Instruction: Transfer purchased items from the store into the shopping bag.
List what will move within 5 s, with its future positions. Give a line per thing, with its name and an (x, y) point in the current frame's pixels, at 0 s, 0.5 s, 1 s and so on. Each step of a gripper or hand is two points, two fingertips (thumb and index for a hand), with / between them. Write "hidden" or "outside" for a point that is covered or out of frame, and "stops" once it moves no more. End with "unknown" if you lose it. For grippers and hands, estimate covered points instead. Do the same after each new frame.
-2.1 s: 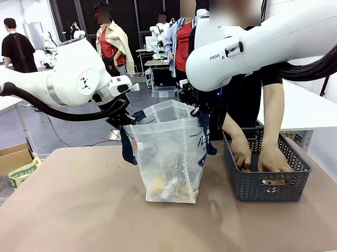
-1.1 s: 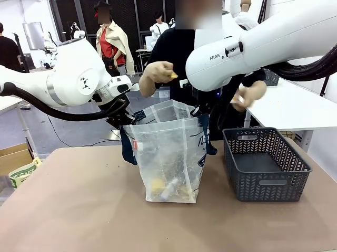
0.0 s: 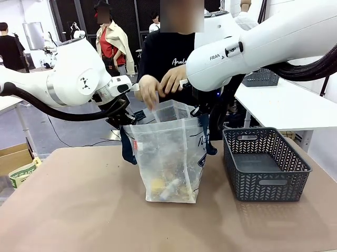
dark gray plastic basket: (265, 165) (265, 165) (265, 165) (265, 165) (265, 164) (264, 161) (272, 108) (280, 91) (294, 94) (299, 97) (300, 98)
hand on the left: (162, 96)/(155, 108) outside outside outside outside outside outside (260, 95)/(265, 102) (279, 90)/(287, 96) (286, 91)/(295, 98) (257, 117)/(260, 124)
hand on the right: (168, 88)/(160, 90) (203, 113)/(200, 117) (231, 132)/(233, 138) (232, 132)/(236, 137) (234, 130)/(239, 136) (245, 126)/(246, 135) (245, 96)/(242, 102) (254, 84)/(251, 90) (268, 84)/(266, 89) (276, 87)/(272, 90) outside
robot's left gripper: (133, 137)/(133, 137) (133, 137)/(133, 137) (133, 137)/(133, 137) (133, 137)/(133, 137) (133, 137)/(133, 137) (133, 137)/(133, 137) (133, 137)/(133, 137) (133, 137)/(133, 137) (133, 137)/(133, 137) (141, 130)/(141, 130) (149, 131)/(149, 131)
robot's right gripper: (206, 129)/(206, 129) (206, 129)/(206, 129) (206, 129)/(206, 129) (206, 129)/(206, 129) (206, 129)/(206, 129) (206, 129)/(206, 129) (206, 129)/(206, 129) (206, 129)/(206, 129) (206, 129)/(206, 129) (200, 129)/(200, 129) (192, 126)/(192, 126)

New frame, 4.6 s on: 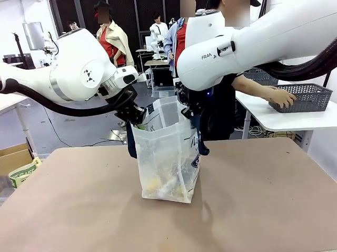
translucent shopping bag with navy handles: (167, 151) (166, 151) (166, 152) (167, 154) (167, 156) stops
dark gray plastic basket: (260, 76) (260, 76) (260, 76) (260, 76) (260, 76) (260, 79) (272, 86) (277, 88) (279, 88) stops
hand on the left: (286, 92)/(296, 99) (250, 124)/(251, 130) (229, 143)/(225, 149) (230, 143)/(226, 150) (228, 143)/(224, 150) stops
hand on the right: (277, 88)/(273, 91) outside outside outside outside outside (267, 82)/(266, 87) outside outside outside outside
robot's left gripper: (143, 130)/(143, 130) (150, 131)/(150, 131) (150, 132)/(150, 132) (156, 133)/(156, 133) (159, 133)/(158, 133) (160, 134)/(159, 134) (162, 133)/(162, 133) (166, 129)/(161, 129) (169, 125)/(155, 126) (171, 122)/(153, 124) (173, 125)/(155, 126)
robot's right gripper: (199, 128)/(198, 128) (190, 126)/(190, 127) (186, 125)/(186, 126) (186, 128)/(185, 128) (181, 128)/(180, 128) (180, 128)/(179, 128) (176, 128)/(175, 128) stops

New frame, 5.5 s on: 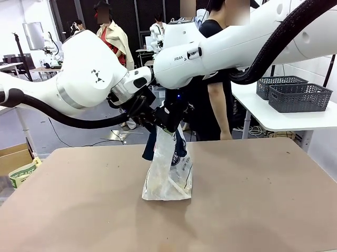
hand on the left: (232, 143)/(229, 150) (242, 140)/(239, 146) (240, 139)/(237, 146) (239, 139)/(235, 146) (241, 138)/(237, 144) (241, 139)/(237, 145) (241, 139)/(237, 145) (239, 140)/(235, 146) (240, 139)/(236, 145) (241, 137)/(236, 143) (242, 135)/(236, 139)
robot's left gripper: (172, 134)/(155, 132) (173, 134)/(155, 131) (173, 134)/(156, 130) (170, 134)/(162, 132) (167, 132)/(166, 132) stops
robot's right gripper: (174, 129)/(174, 129) (174, 129)/(174, 129) (176, 128)/(176, 128) (176, 128)/(175, 128) (176, 128)/(175, 128) (175, 127)/(174, 127) (175, 128)/(174, 128) (179, 126)/(170, 126) (188, 120)/(167, 119) (198, 108)/(175, 103) (213, 99)/(190, 94)

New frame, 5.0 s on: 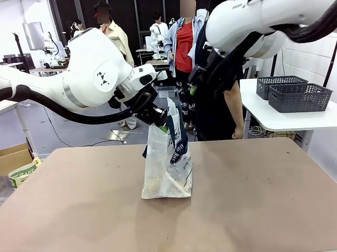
translucent shopping bag with navy handles: (167, 154) (167, 154) (167, 154) (164, 153) (152, 146) (136, 141) (110, 141) (84, 141) (66, 145) (60, 153) (58, 155)
small yellow packet: (162, 176) (162, 176) (162, 176) (159, 175) (145, 170) (129, 166) (105, 166) (81, 165) (64, 169) (57, 178) (55, 180)
robot's left gripper: (166, 131)/(166, 131) (166, 131)/(166, 131) (166, 131)/(166, 131) (167, 131)/(166, 131) (160, 128)/(159, 128) (131, 110)/(131, 110) (97, 104)/(97, 104) (69, 109)/(68, 109) (50, 119)/(50, 119) (45, 130)/(44, 130) (45, 130)/(44, 130)
robot's right gripper: (213, 99)/(190, 94) (228, 99)/(212, 99) (240, 107)/(228, 110) stops

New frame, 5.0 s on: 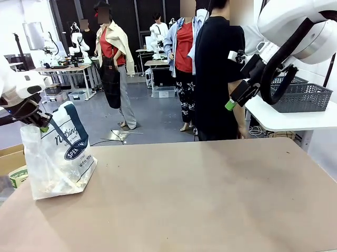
hand on the left: (247, 137)/(243, 141) (252, 138)/(247, 144) (250, 141)/(245, 147) (250, 141)/(246, 147) (249, 142)/(244, 148) (247, 142)/(243, 149) (246, 143)/(242, 149) stops
robot's left gripper: (45, 130)/(44, 130) (48, 131)/(42, 129) (51, 129)/(34, 125) (52, 124)/(28, 119) (53, 118)/(28, 112) (53, 118)/(29, 112) (76, 116)/(63, 101) (106, 115)/(102, 99) (109, 121)/(108, 110) (109, 124)/(107, 113) (109, 124)/(107, 113)

